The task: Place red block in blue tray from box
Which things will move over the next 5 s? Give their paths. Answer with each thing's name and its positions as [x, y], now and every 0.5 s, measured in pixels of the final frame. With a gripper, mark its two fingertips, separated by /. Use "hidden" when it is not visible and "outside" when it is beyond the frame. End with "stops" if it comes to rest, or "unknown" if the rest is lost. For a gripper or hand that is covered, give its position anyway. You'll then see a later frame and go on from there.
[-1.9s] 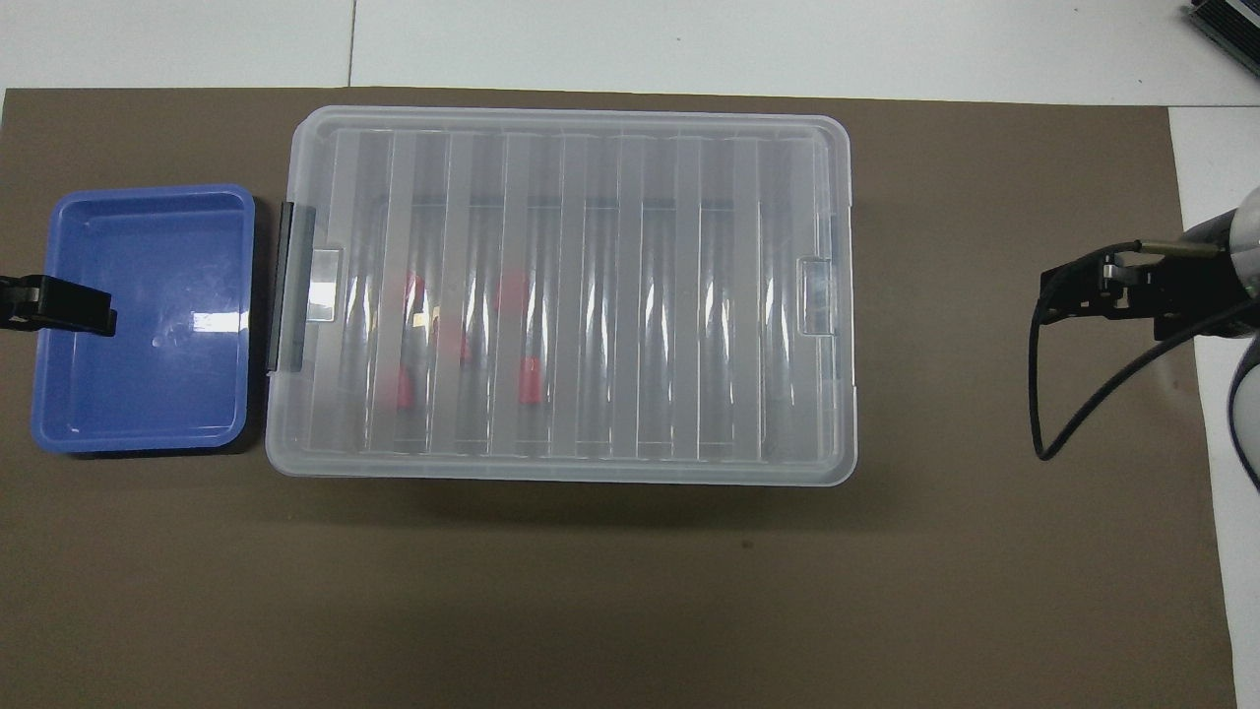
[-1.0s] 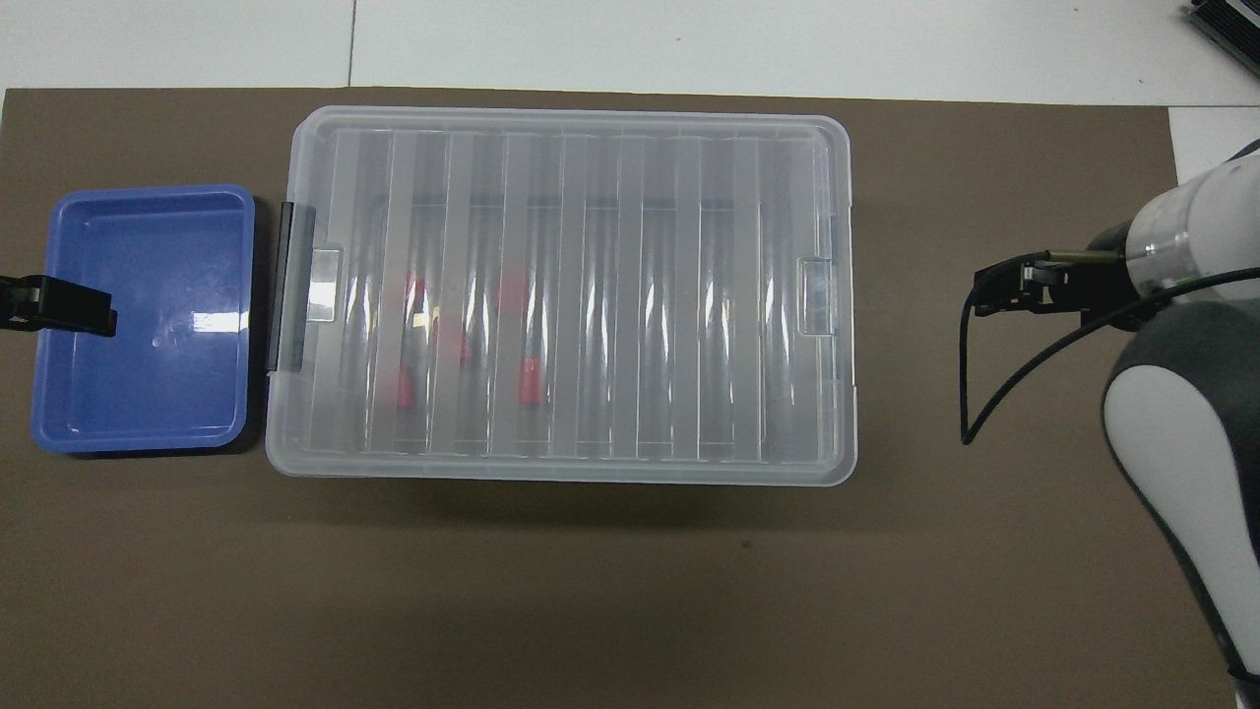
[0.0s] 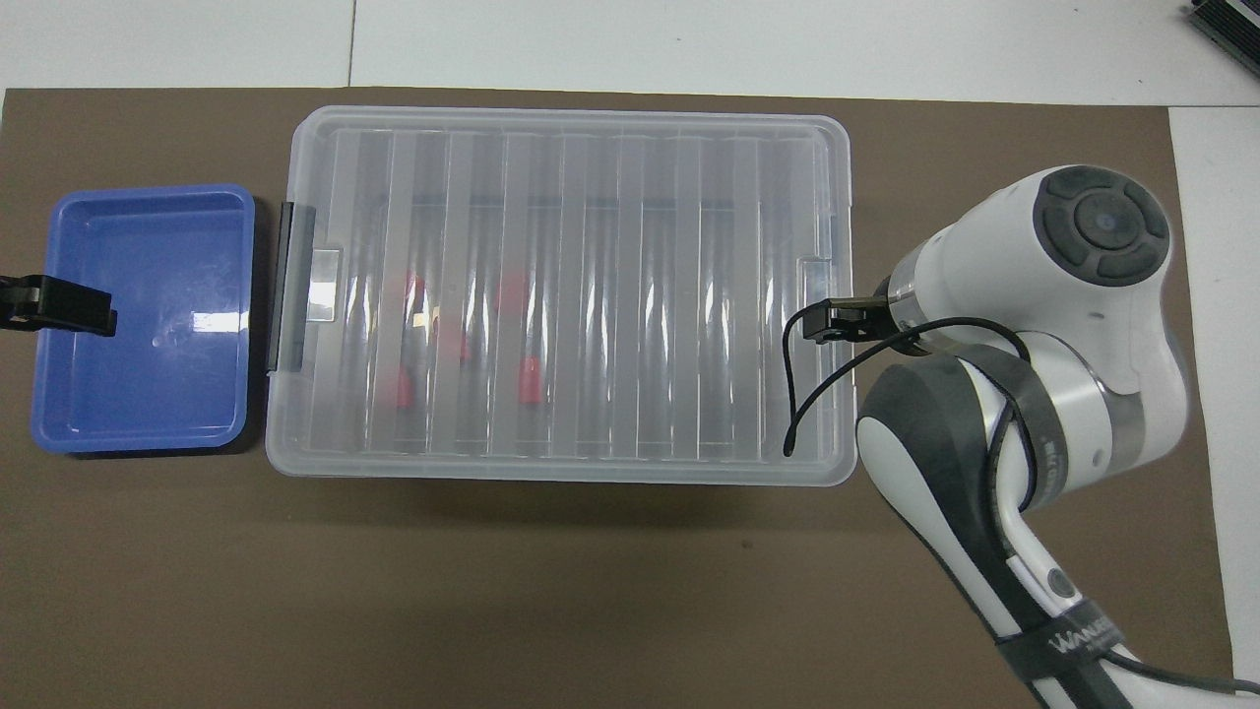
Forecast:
clear plastic box lid: [567, 293] [603, 293] [666, 293] [740, 295] [787, 297] stops
red block: [453, 341] [453, 341] [453, 341] [453, 341] [453, 341] [453, 341] [453, 341] [453, 341] hidden hidden [405, 313]
robot's left gripper: [100, 320]/outside [102, 315]/outside [137, 285]/[24, 302] [297, 268]/[203, 299] [434, 273]/[355, 298] [445, 300]/[372, 323] [475, 323]/[407, 342] [481, 334]/[416, 351] [483, 341]/[432, 354] [470, 345]/[446, 351] [423, 307]/[395, 315]
robot's right gripper: [907, 337]/[823, 335] [928, 344]/[844, 347] [1016, 322]/[934, 340] [1084, 319]/[1006, 346] [1126, 320]/[1051, 352] [1137, 322]/[1058, 352] [1082, 340]/[988, 343] [1098, 314]/[995, 294] [1161, 306]/[1050, 276] [1157, 336]/[1045, 312] [1158, 338]/[1046, 317]

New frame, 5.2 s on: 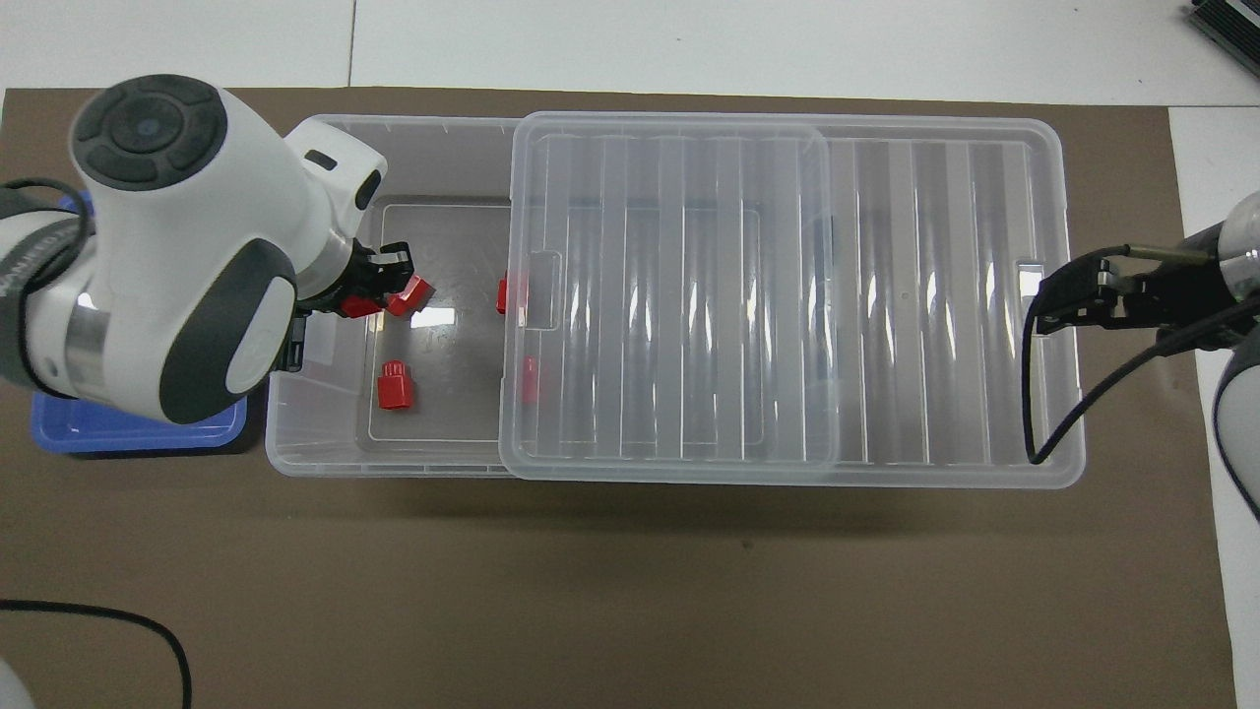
clear plastic box lid: [790, 297] [790, 297] [790, 297] [790, 297] [790, 297] [788, 297] [785, 297] [724, 297] [661, 295] [607, 293] [569, 293]
red block: [360, 295] [115, 294] [10, 299] [67, 297] [127, 307] [149, 314] [165, 319] [180, 321] stops
robot's left gripper: [373, 294]/[341, 303] [145, 292]/[106, 297] outside [82, 314]/[51, 315] [144, 320]/[116, 324] [156, 324]/[129, 328] [184, 328]/[158, 333] [198, 328]/[172, 333] [205, 327]/[163, 335] [187, 312]/[136, 322] [100, 285]/[34, 295]
robot's right gripper: [1159, 343]/[1046, 323] [1167, 346]/[1055, 325] [1168, 341]/[1066, 321] [1124, 311]/[1116, 310] [1131, 295]/[1130, 295] [1100, 279]/[1100, 279] [1075, 284]/[1074, 283] [1007, 301]/[1007, 301] [946, 315]/[945, 315] [896, 326]/[895, 326] [854, 337]/[854, 338]

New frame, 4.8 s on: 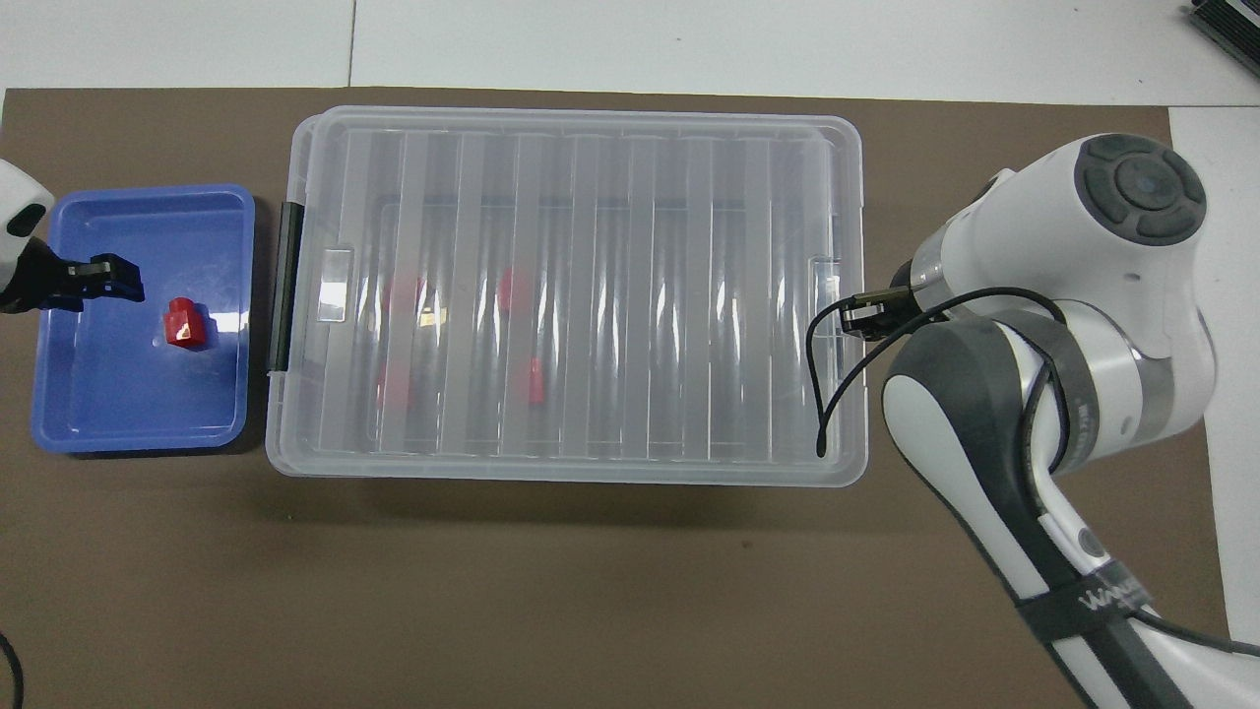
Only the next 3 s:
robot's left gripper: [131, 289]/[73, 299] [78, 291]/[2, 299] [88, 308]/outside [89, 311]/outside [84, 313]/outside stops
robot's right gripper: [870, 333]/[869, 333] [848, 340]/[847, 340] [875, 332]/[871, 333] [1044, 324]/[971, 316] [1194, 314]/[1087, 297] [1205, 324]/[1094, 308] [1196, 334]/[1084, 320]

